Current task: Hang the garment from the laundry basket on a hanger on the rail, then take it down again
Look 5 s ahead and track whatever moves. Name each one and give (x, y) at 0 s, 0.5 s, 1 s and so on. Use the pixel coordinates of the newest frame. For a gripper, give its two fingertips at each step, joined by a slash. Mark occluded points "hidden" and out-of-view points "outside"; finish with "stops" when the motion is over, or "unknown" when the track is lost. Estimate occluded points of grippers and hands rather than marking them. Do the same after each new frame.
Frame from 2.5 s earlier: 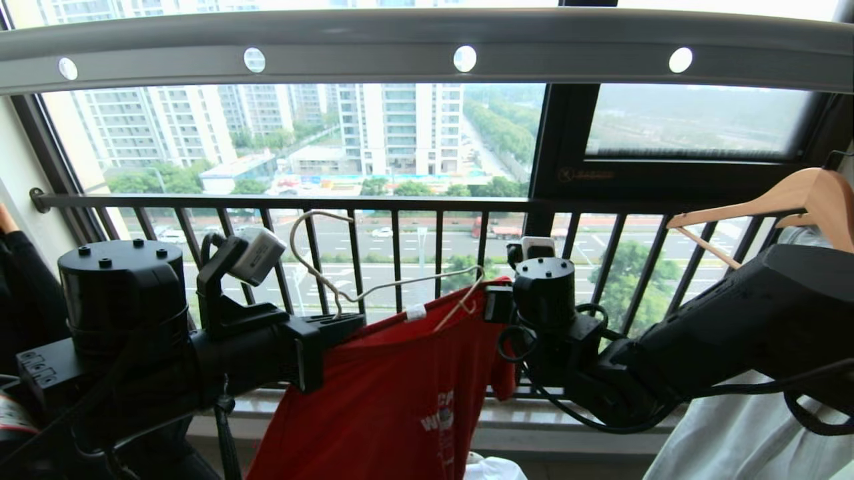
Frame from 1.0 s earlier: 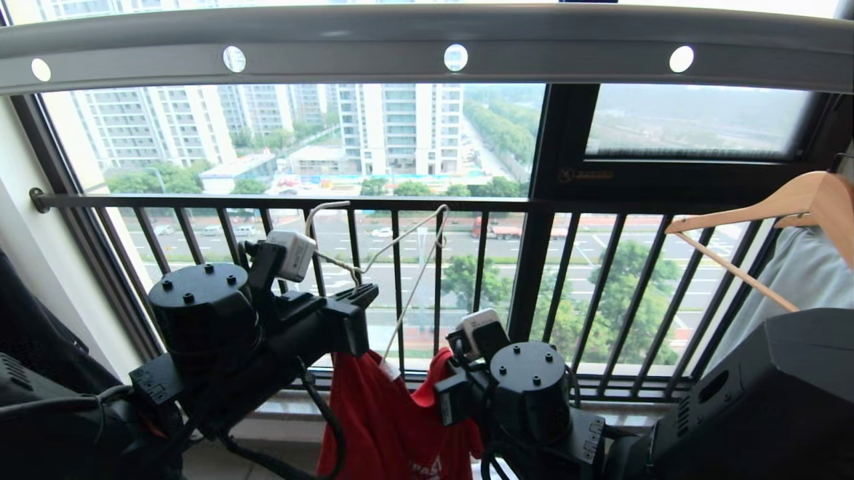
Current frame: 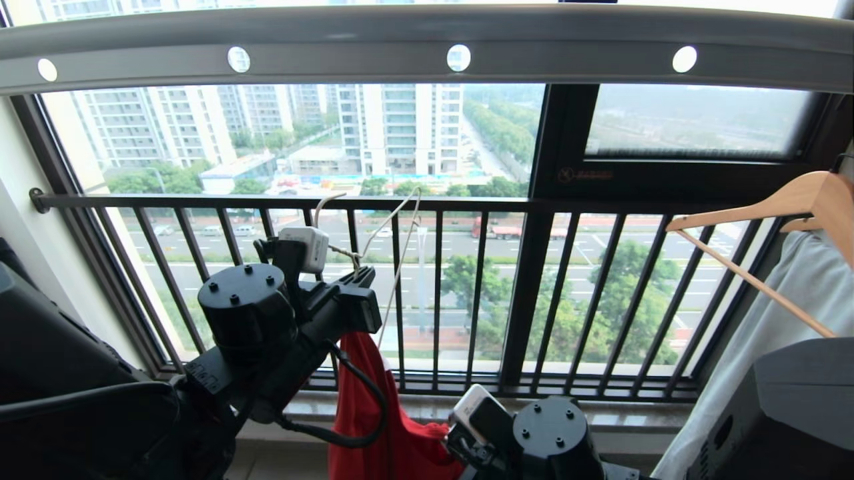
white wire hanger: (367, 280) (364, 273) (382, 276) (407, 280) (418, 289) (412, 280) (386, 256) (392, 284) (389, 307) (377, 315) (375, 310)
red T-shirt: (387, 447) (394, 439) (414, 433) (438, 428) (440, 427) (437, 422) (460, 449) (455, 437) stops
robot's left gripper: (367, 266)/(371, 267) (358, 254)/(362, 254) (366, 255)/(370, 255) (400, 260)/(404, 260) (412, 278)/(415, 278) (409, 266)/(413, 266) (383, 229)/(387, 229) (388, 245)/(392, 245) (392, 288)/(395, 289) (380, 295)/(383, 296) (376, 285)/(380, 285)
robot's right gripper: (446, 438)/(447, 437) (464, 475)/(464, 473) (452, 419)/(453, 418) (465, 341)/(466, 340) (461, 351)/(462, 350) (465, 351)/(465, 350) (469, 377)/(469, 376) (465, 344)/(466, 343) (465, 344)/(466, 344) (464, 345)/(465, 345) (461, 350)/(473, 343)

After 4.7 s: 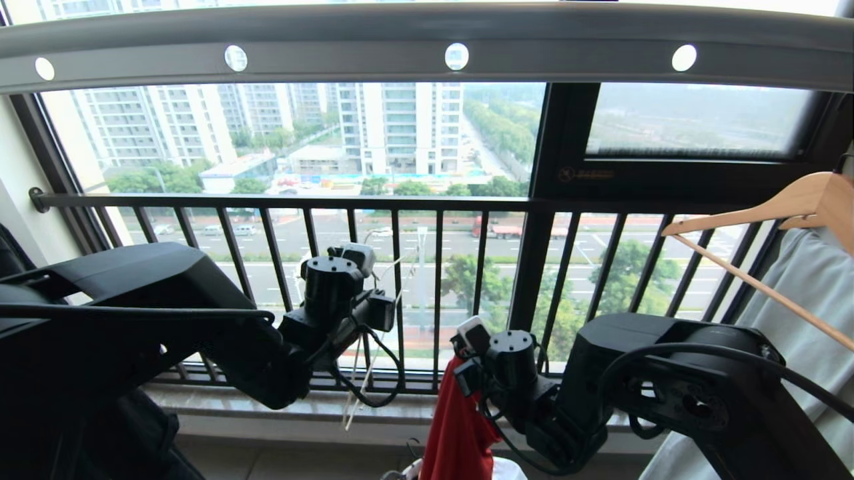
white wire hanger: (376, 312) (374, 308) (371, 306) (367, 304) (358, 301) (352, 301) (341, 317) (326, 341) (311, 364) (263, 349) (237, 308)
red T-shirt: (458, 435) (454, 438) (453, 441) (451, 444) (447, 448) (445, 473) stops
robot's left gripper: (379, 289)/(382, 289) (376, 284)/(379, 285) (375, 286)/(378, 287) (368, 282)/(372, 283) (360, 274)/(363, 275) (356, 267)/(360, 268) (353, 290)/(357, 291) (360, 324)/(364, 325) (320, 349)/(325, 350) (269, 331)/(274, 332) (245, 281)/(250, 282)
robot's right gripper: (465, 346)/(466, 345) (458, 358)/(480, 343) (462, 387)/(493, 358) (457, 384)/(490, 347) (452, 385)/(480, 342) (470, 393)/(498, 348) (503, 404)/(522, 380) (583, 413)/(584, 412) (723, 430)/(725, 429) outside outside

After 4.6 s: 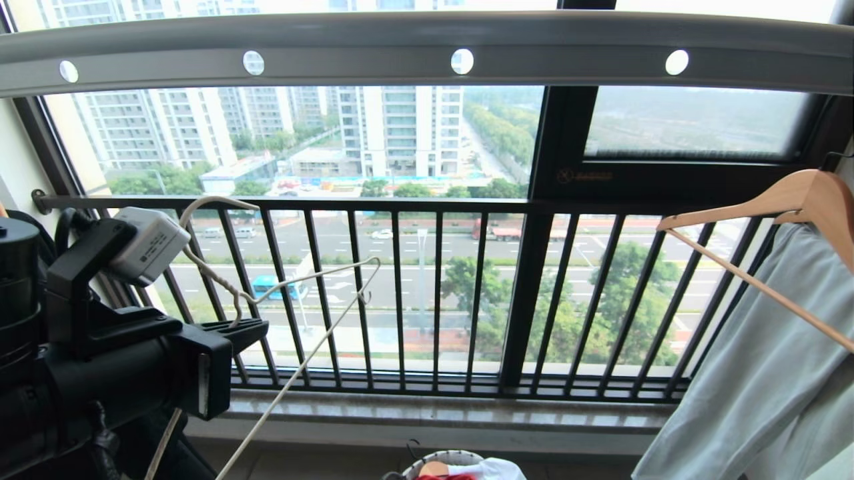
white wire hanger: (251, 343) (234, 303) (228, 304) (236, 295) (240, 269) (261, 248) (274, 227) (348, 219) (408, 212) (440, 196) (442, 187)
robot's left gripper: (260, 320)/(265, 322) (239, 277)/(244, 279) (235, 282)/(240, 283) (250, 268)/(255, 269) (251, 242)/(256, 243) (244, 197)/(250, 198) (274, 202)/(280, 203) (351, 197)/(357, 199) (416, 183)/(422, 185) (442, 168)/(448, 170) (446, 156)/(451, 158)

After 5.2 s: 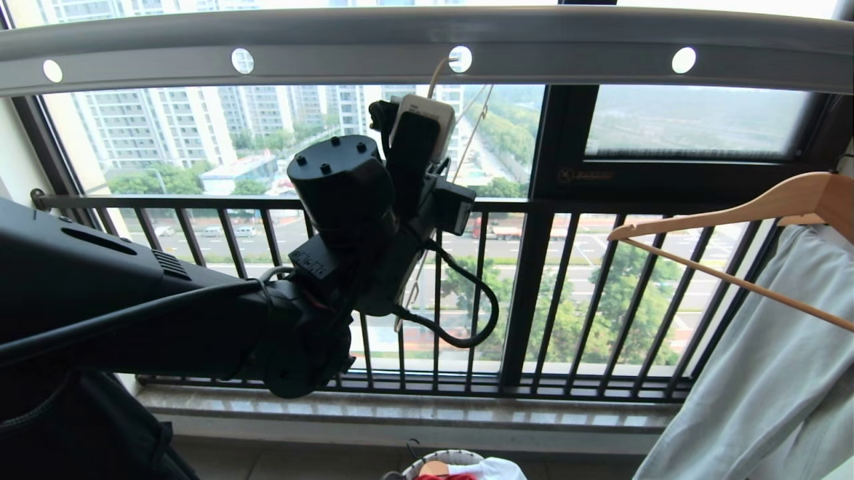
white wire hanger: (440, 185) (437, 184) (420, 191) (404, 203) (394, 212) (376, 217) (360, 225) (390, 235) (411, 226) (429, 211) (439, 206)
robot's left gripper: (443, 154)/(448, 156) (443, 149)/(448, 151) (437, 156)/(442, 158) (420, 163)/(425, 166) (411, 178)/(415, 181) (398, 166)/(403, 169) (386, 177)/(391, 180) (412, 187)/(418, 190) (427, 177)/(432, 179) (448, 165)/(454, 166) (457, 173)/(462, 175)

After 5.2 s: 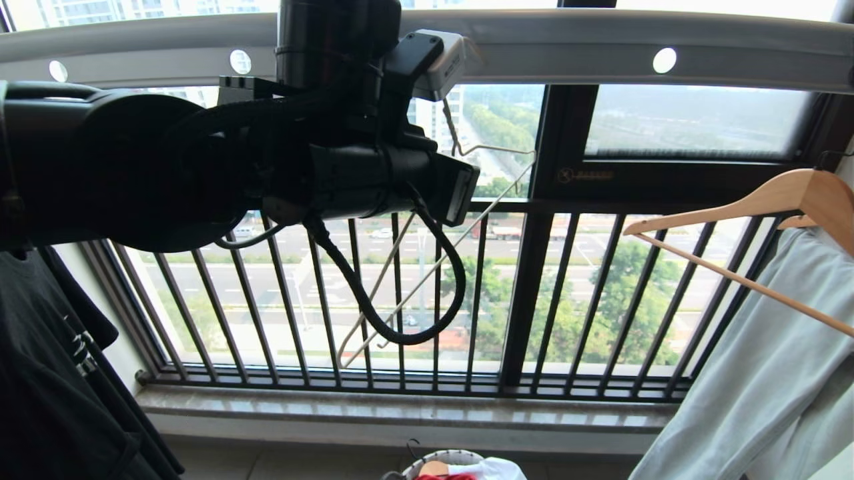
white wire hanger: (440, 208) (435, 195) (432, 188) (433, 192) (434, 200) (433, 207) (433, 212) (435, 217) (434, 222) stops
robot's left gripper: (458, 172)/(463, 174) (451, 162)/(456, 164) (440, 160)/(445, 161) (444, 158)/(449, 160) (448, 169)/(453, 171) (442, 175)/(446, 177) (432, 175)/(455, 185) (411, 174)/(465, 197) (357, 167)/(431, 194) (277, 224)/(368, 268) (178, 314)/(207, 334)

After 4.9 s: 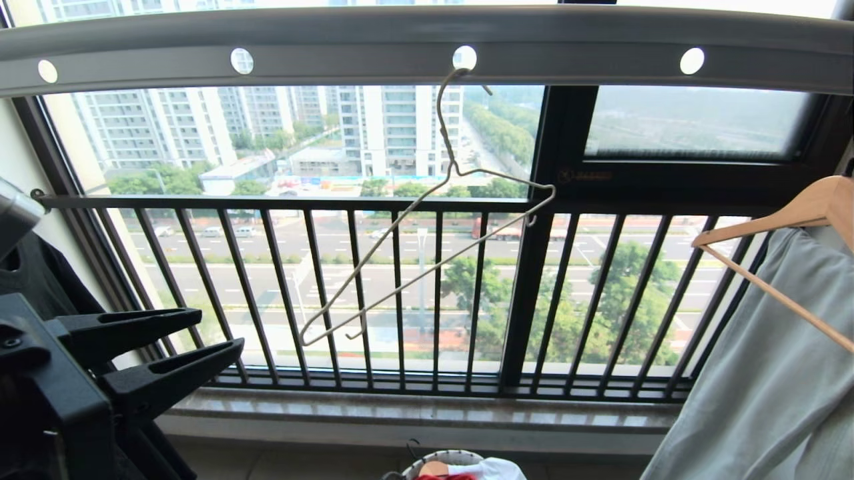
white wire hanger: (435, 223) (412, 227) (427, 222) (460, 235) (480, 236) (487, 229) (477, 223) (469, 218) (471, 226) stops
robot's left gripper: (198, 309)/(240, 338) outside outside outside outside stops

